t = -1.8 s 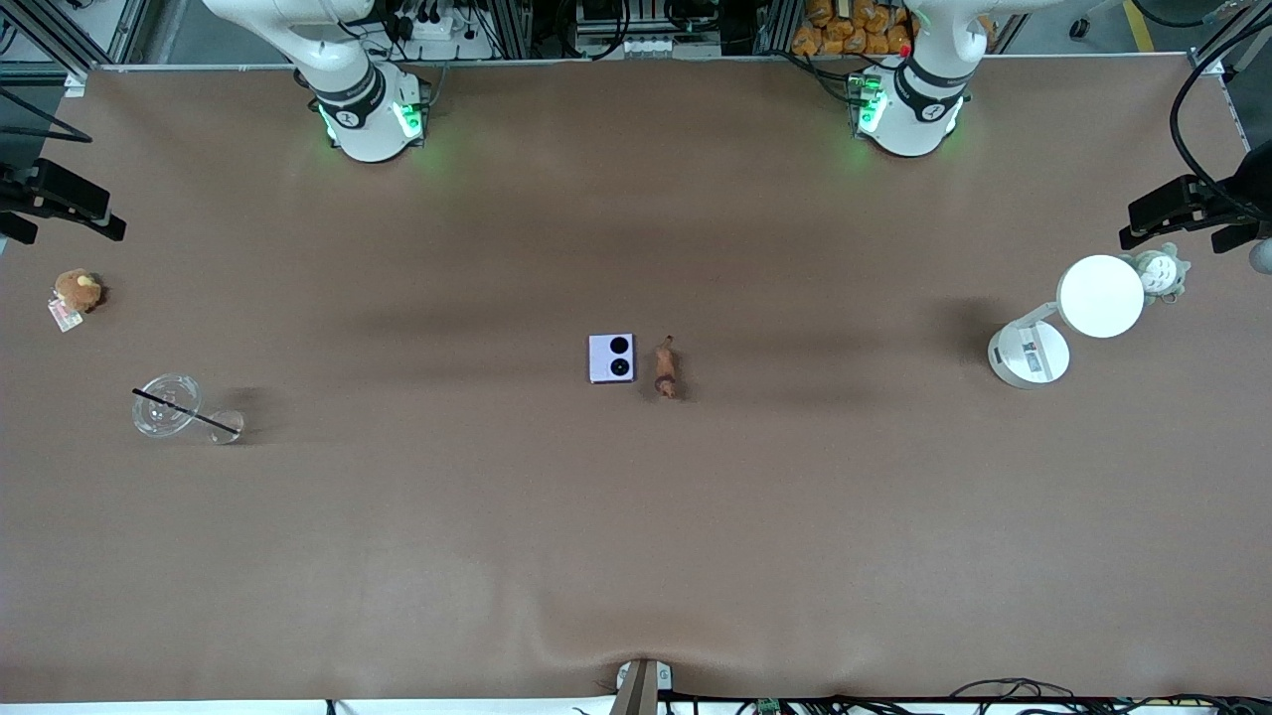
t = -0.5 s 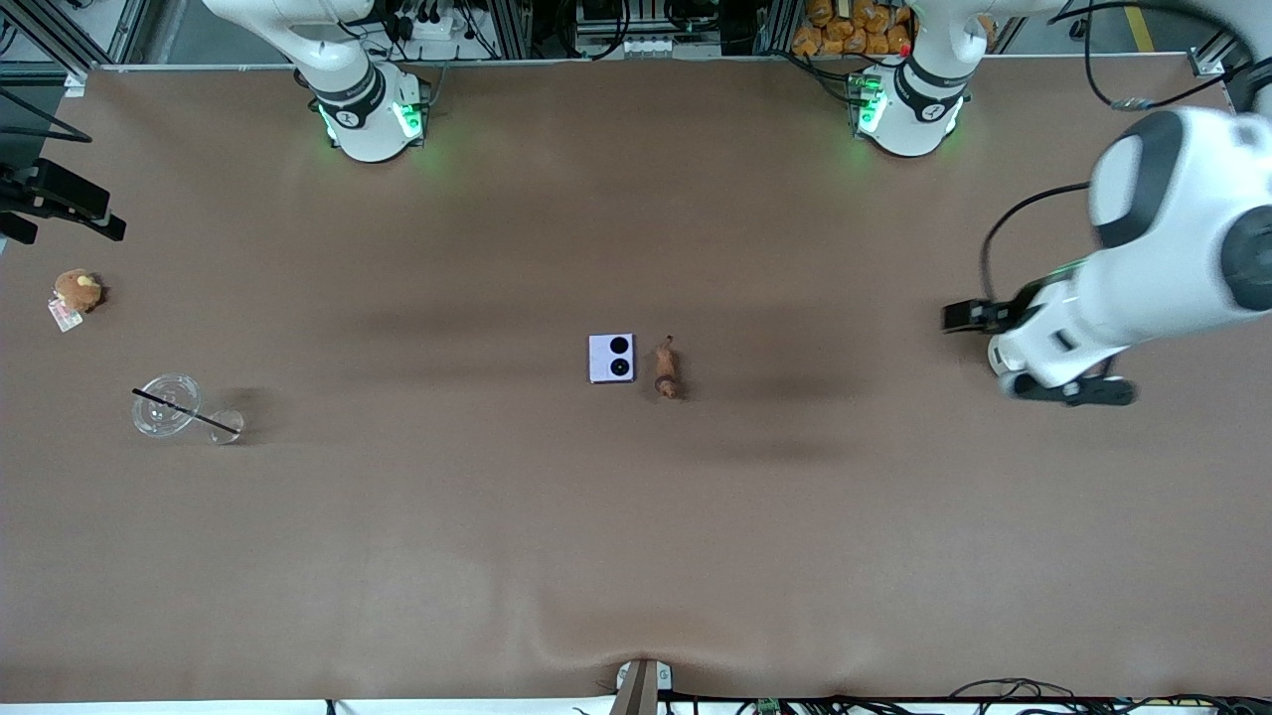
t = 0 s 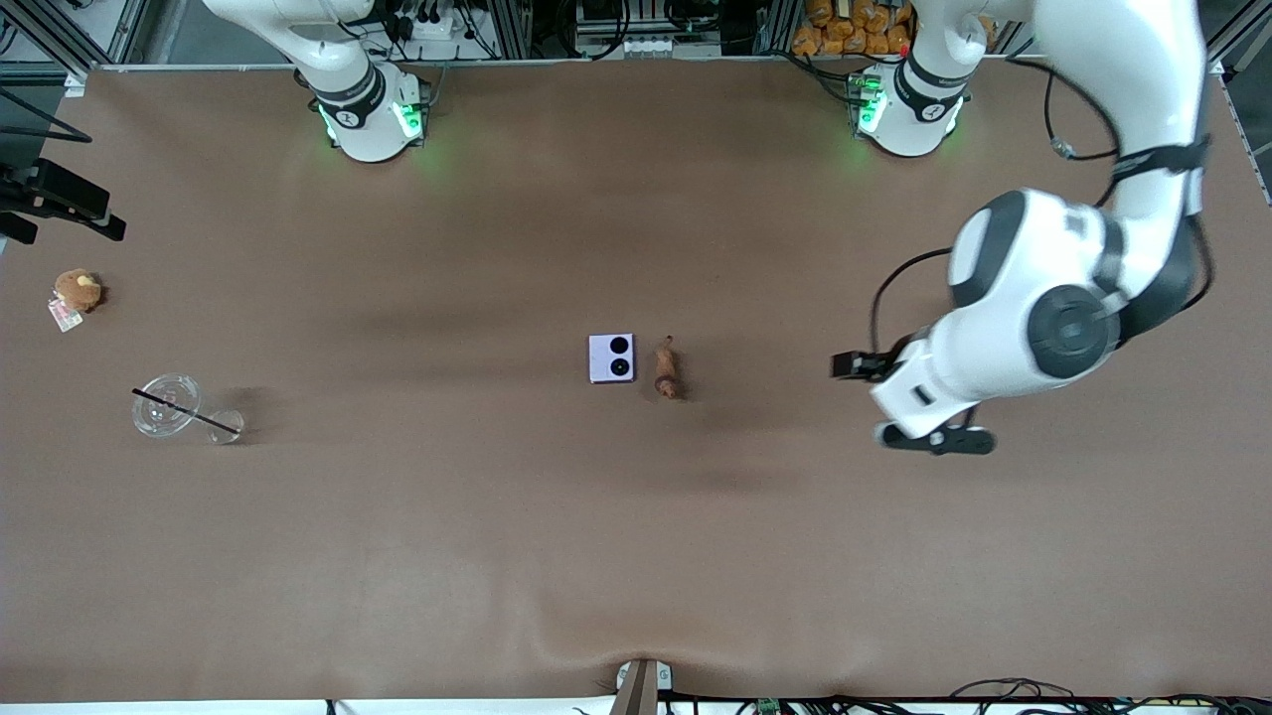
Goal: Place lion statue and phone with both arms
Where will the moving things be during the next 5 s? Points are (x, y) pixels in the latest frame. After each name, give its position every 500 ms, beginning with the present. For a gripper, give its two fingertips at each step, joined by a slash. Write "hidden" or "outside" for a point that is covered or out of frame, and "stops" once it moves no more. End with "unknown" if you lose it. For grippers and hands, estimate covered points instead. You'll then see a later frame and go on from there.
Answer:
robot's left gripper: (843, 375)/(908, 379) (710, 398)/(769, 400) (649, 405)/(703, 403) (631, 385)/(682, 384) (654, 386)/(676, 386) (679, 400)/(699, 399) (779, 426)/(800, 425) (870, 393)/(891, 392) (914, 367)/(934, 367) (915, 357)/(935, 358) (918, 354)/(938, 355)

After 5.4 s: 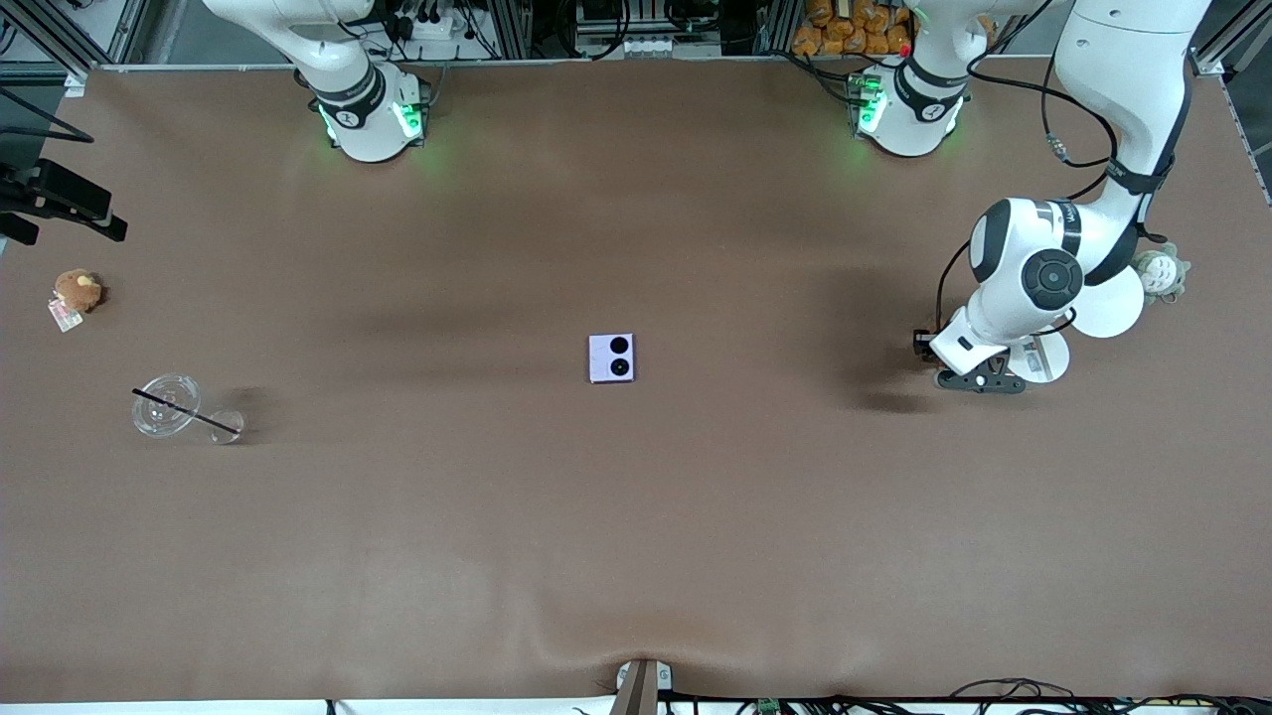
lavender flip phone: (612, 357) (612, 357) (612, 357) (612, 357) (612, 357) (612, 357) hidden hidden hidden (584, 379) (463, 408)
robot's left gripper: (927, 359)/(947, 360) (915, 363)/(960, 366) (926, 378)/(980, 381) (965, 389)/(1027, 392) (1019, 387)/(1090, 386) (1056, 356)/(1135, 355) (1074, 257)/(1158, 257) (1103, 252)/(1189, 252) (1121, 257)/(1208, 258) stops
robot's right gripper: (39, 236)/(121, 233) (76, 253)/(157, 247) (258, 328)/(331, 317) (462, 361)/(523, 343) (544, 369)/(596, 351) (581, 360)/(632, 353) (581, 360)/(632, 357) (585, 361)/(634, 358) (592, 358)/(635, 357) (582, 366)/(626, 367) (435, 419)/(483, 423)

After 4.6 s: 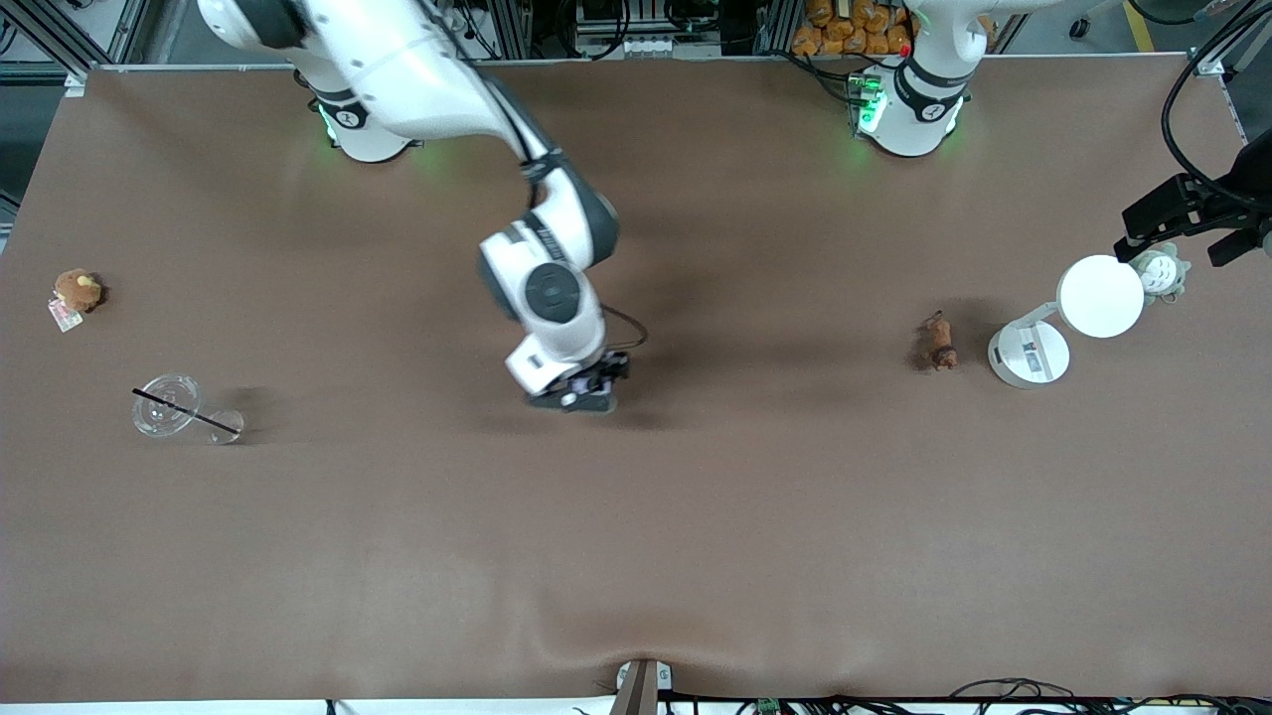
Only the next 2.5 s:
lavender flip phone: (584, 379) (434, 414) (305, 445) stops
robot's right gripper: (567, 373)/(611, 376) (392, 432)/(439, 435) (286, 443)/(328, 444) (283, 443)/(327, 443) (241, 444)/(295, 443) (127, 343)/(195, 337)

